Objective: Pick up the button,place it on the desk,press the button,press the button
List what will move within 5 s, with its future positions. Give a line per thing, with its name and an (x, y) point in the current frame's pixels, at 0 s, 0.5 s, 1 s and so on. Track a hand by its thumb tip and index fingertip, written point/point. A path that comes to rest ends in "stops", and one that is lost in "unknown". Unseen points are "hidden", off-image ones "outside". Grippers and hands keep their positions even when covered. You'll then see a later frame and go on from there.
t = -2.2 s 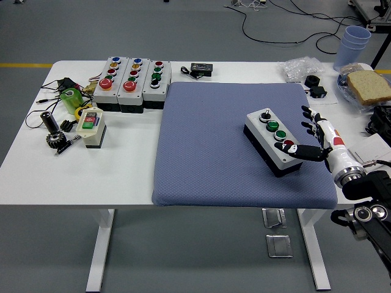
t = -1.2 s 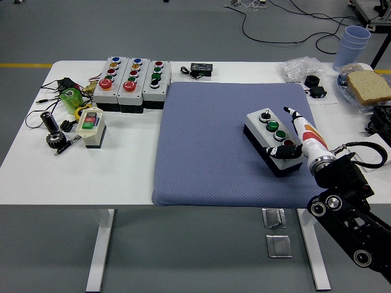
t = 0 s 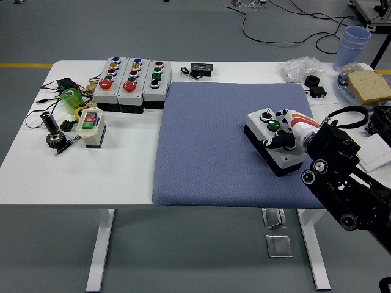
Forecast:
grey four-button control box: (276, 142) (279, 144) (281, 145) (284, 143) (277, 134) (247, 146) (235, 158) (239, 162) (242, 163) (245, 163) (246, 164)
white and black robot hand: (260, 143)/(276, 114) (263, 147)/(282, 121) (266, 150)/(285, 124) (272, 150)/(290, 123) (270, 146)/(281, 111) (248, 163)/(239, 125) (239, 175)/(220, 136) (242, 178)/(223, 140) (245, 178)/(227, 141) (248, 179)/(230, 142) (248, 181)/(229, 143)

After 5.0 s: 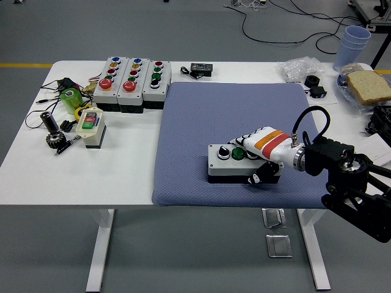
white and black robot hand: (248, 181)/(229, 143) (243, 175)/(224, 128) (258, 151)/(246, 103) (261, 154)/(262, 123) (263, 168)/(263, 145) (264, 176)/(269, 150) (266, 176)/(269, 151) (265, 167)/(268, 145) (252, 168)/(254, 147) (252, 172)/(255, 150) (250, 177)/(255, 152)

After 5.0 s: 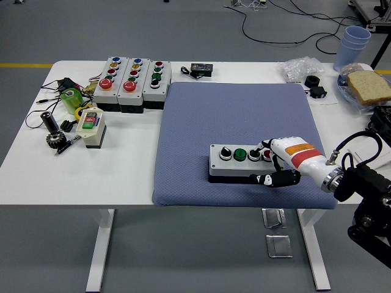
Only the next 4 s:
white and black robot hand: (250, 177)/(255, 152) (253, 161)/(257, 140) (273, 127)/(279, 109) (307, 104)/(308, 92) (341, 107)/(330, 109) (340, 117)/(330, 117) (340, 119)/(331, 119) (343, 117)/(335, 117) (346, 115)/(337, 114)

